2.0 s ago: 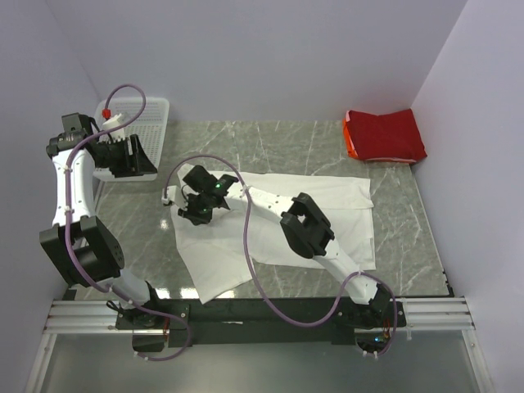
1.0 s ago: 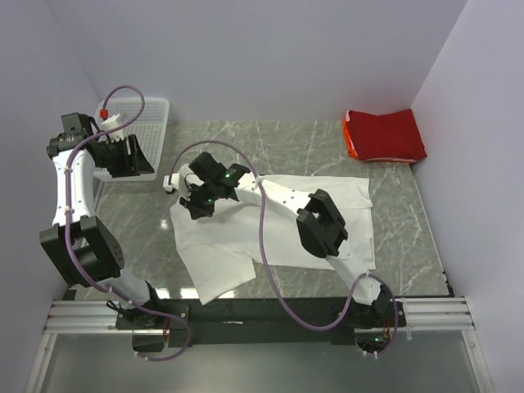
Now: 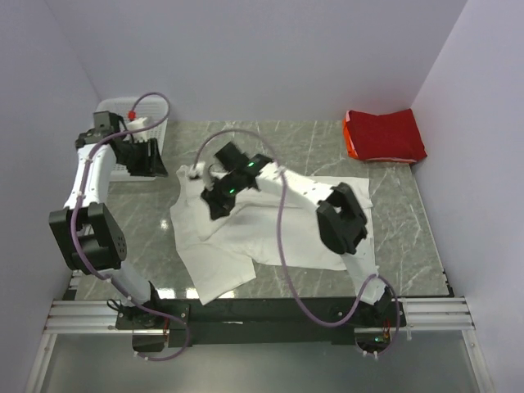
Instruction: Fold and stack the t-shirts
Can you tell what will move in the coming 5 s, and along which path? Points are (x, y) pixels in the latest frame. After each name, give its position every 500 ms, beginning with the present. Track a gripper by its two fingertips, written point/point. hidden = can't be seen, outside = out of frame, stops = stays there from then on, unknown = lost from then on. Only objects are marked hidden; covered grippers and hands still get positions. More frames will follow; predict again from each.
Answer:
white t-shirt: (266, 226) (266, 226) (266, 226) (266, 226) (266, 226) (266, 226) (261, 211) stops
robot's left gripper: (156, 175)/(168, 174) (207, 197)/(216, 198) (223, 202)/(231, 204) (238, 217)/(242, 221) (215, 188)/(222, 192) (188, 186)/(197, 188) (184, 173)/(197, 173) (185, 189)/(197, 201) (193, 251)/(199, 268) (198, 253)/(201, 273) (203, 266)/(203, 275)
robot's right gripper: (211, 219)/(212, 211) (307, 178)/(309, 177) (339, 188)/(341, 187) (341, 189)/(343, 188) (343, 185)/(345, 184) (344, 186)/(346, 185) (339, 168)/(341, 166) (338, 191)/(349, 176) (349, 255)/(355, 242) (356, 246)/(358, 242) (357, 244)/(357, 244)

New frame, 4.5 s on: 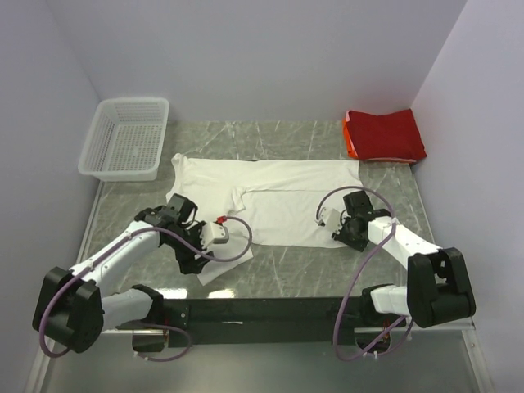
white t-shirt: (260, 209) (261, 210) (262, 212) (264, 208) (266, 199) (267, 193) stops
robot's left gripper: (197, 252)/(201, 272) (202, 265)/(203, 277) (202, 262)/(202, 262) (189, 222)/(189, 222) (194, 178)/(194, 178) (200, 169)/(200, 169) (202, 167)/(202, 167) (201, 167)/(203, 172) (173, 184)/(184, 191) (173, 196)/(186, 200) (174, 202)/(187, 205)
robot's right gripper: (356, 247)/(358, 241) (357, 244)/(357, 244) (360, 247)/(360, 247) (364, 225)/(364, 225) (363, 197)/(363, 197) (360, 190)/(360, 190) (359, 188)/(359, 188) (357, 189)/(359, 185) (365, 197)/(375, 194) (358, 204)/(368, 204) (359, 210)/(364, 210)

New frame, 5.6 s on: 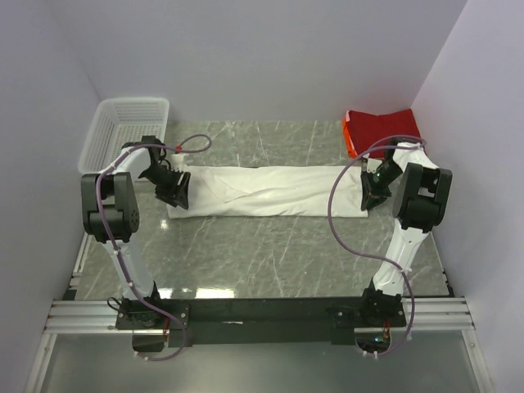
robot's left gripper: (177, 206)/(188, 208) (180, 210)/(187, 210) (181, 210)/(186, 210) (183, 211)/(183, 211) (183, 216)/(183, 216) (188, 189)/(193, 190) (218, 202)/(223, 210) (219, 190)/(222, 205) (226, 194)/(225, 209) (233, 185)/(233, 185) (246, 162)/(247, 170)
robot's right gripper: (362, 210)/(365, 210) (362, 206)/(366, 206) (363, 209)/(365, 209) (369, 217)/(369, 217) (374, 221)/(374, 221) (369, 195)/(373, 195) (342, 203)/(342, 203) (339, 207)/(339, 207) stops

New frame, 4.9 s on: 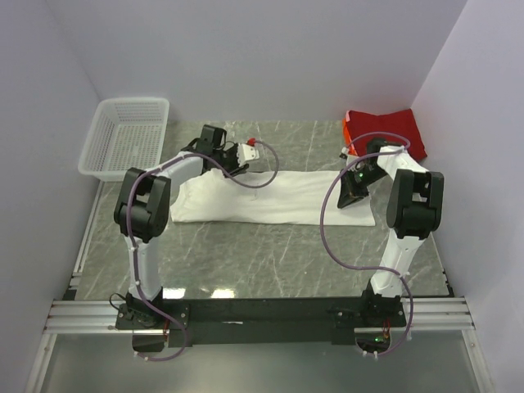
robot's left gripper: (245, 165)/(246, 172) (217, 157)/(221, 163) (209, 157)/(213, 164) (218, 162)/(220, 168) (218, 165)/(219, 169) (218, 172)/(218, 172) (213, 160)/(215, 170) (217, 156)/(218, 165) (221, 165)/(221, 165) (220, 177)/(220, 177) (225, 193)/(225, 193)
robot's right gripper: (338, 207)/(339, 207) (336, 196)/(337, 196) (314, 175)/(315, 174) (275, 164)/(277, 163) (235, 175)/(237, 175) (236, 179)/(238, 178) (239, 181)/(241, 180) (242, 183)/(243, 183) stops

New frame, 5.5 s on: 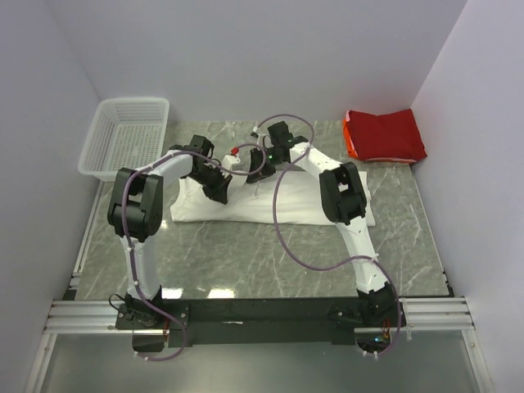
white t-shirt: (272, 196) (272, 196) (272, 196) (272, 196) (272, 196) (272, 196) (272, 199) (270, 201) (271, 208) (272, 215) (265, 217)
robot's left gripper: (227, 203)/(227, 203) (223, 189)/(225, 191) (221, 189)/(222, 189) (232, 218)/(233, 218) (221, 215)/(221, 215) (208, 204)/(208, 204) (200, 194)/(200, 194) (203, 139)/(204, 139) (204, 127)/(205, 127) (222, 168)/(222, 168) (230, 175)/(230, 175)
robot's right gripper: (248, 182)/(249, 182) (251, 181)/(252, 181) (267, 180)/(268, 179) (282, 210)/(283, 210) (301, 210)/(303, 210) (346, 204)/(348, 203) (343, 227)/(344, 225) (324, 213)/(326, 212) (327, 222)/(328, 220) (320, 251)/(320, 249) (302, 264)/(303, 263)

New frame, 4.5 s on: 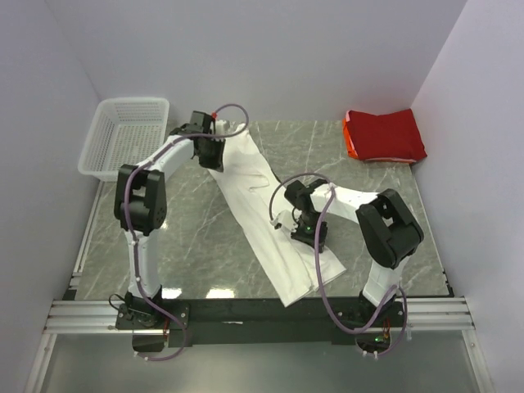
white t-shirt: (272, 215) (264, 216) (256, 210) (256, 210) (256, 210) (256, 210) (256, 210) (256, 207) (256, 201) (256, 195) (256, 182)
robot's left gripper: (223, 170)/(223, 170) (231, 173)/(231, 173) (235, 154)/(242, 157) (194, 129)/(207, 141) (213, 261)/(208, 283) (223, 275)/(213, 294) (227, 278)/(217, 293) (225, 280)/(217, 293) (227, 275)/(227, 275) (227, 240)/(227, 240) (230, 193)/(230, 194)
robot's right gripper: (319, 252)/(320, 250) (300, 265)/(301, 263) (276, 235)/(278, 232) (289, 213)/(293, 194) (292, 293)/(285, 275) (288, 296)/(279, 282) (295, 296)/(286, 282) (285, 289)/(283, 286) (282, 283)/(282, 283) (277, 238)/(277, 238) (276, 198)/(276, 198)

